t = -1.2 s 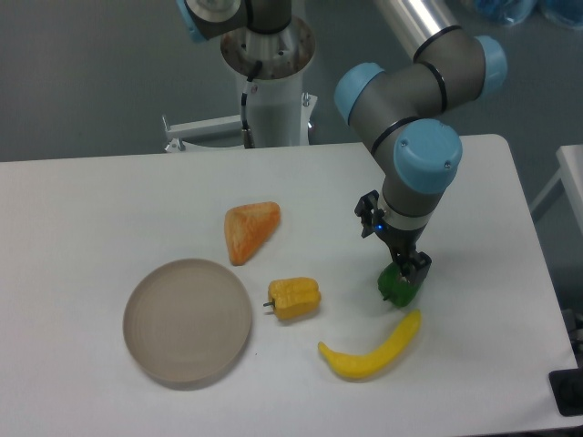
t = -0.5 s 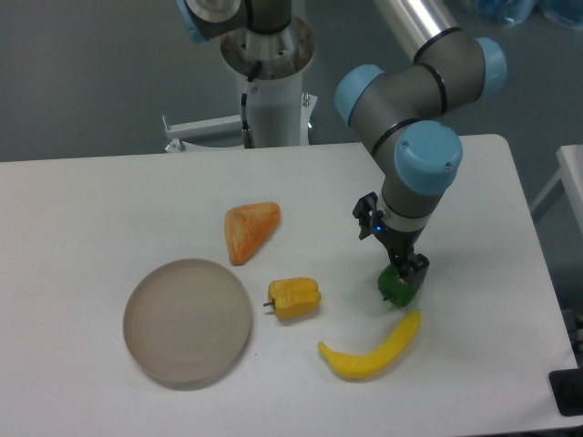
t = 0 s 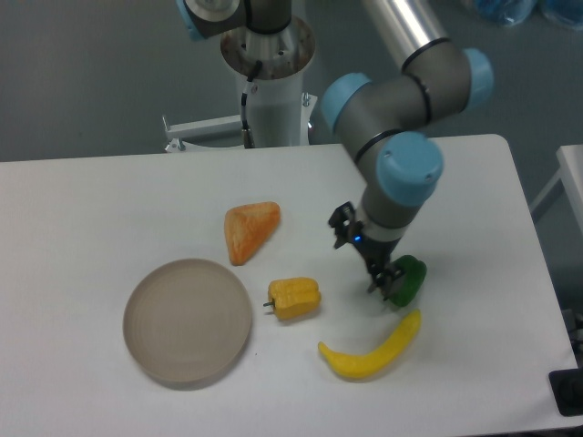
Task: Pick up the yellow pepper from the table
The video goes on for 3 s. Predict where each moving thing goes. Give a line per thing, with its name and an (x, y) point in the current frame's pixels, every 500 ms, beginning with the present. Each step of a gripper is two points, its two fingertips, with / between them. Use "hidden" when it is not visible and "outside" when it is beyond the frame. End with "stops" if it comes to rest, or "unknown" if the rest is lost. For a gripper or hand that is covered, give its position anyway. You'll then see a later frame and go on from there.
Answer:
yellow pepper: (294, 299) (294, 299) (294, 299) (293, 298) (310, 286) (343, 266) (363, 256)
gripper: (382, 283)/(349, 244) (329, 309)/(301, 269) (316, 309)/(291, 269) (301, 306)/(290, 288) (316, 286)/(315, 285) (354, 264)/(353, 263) (379, 251)/(378, 250)

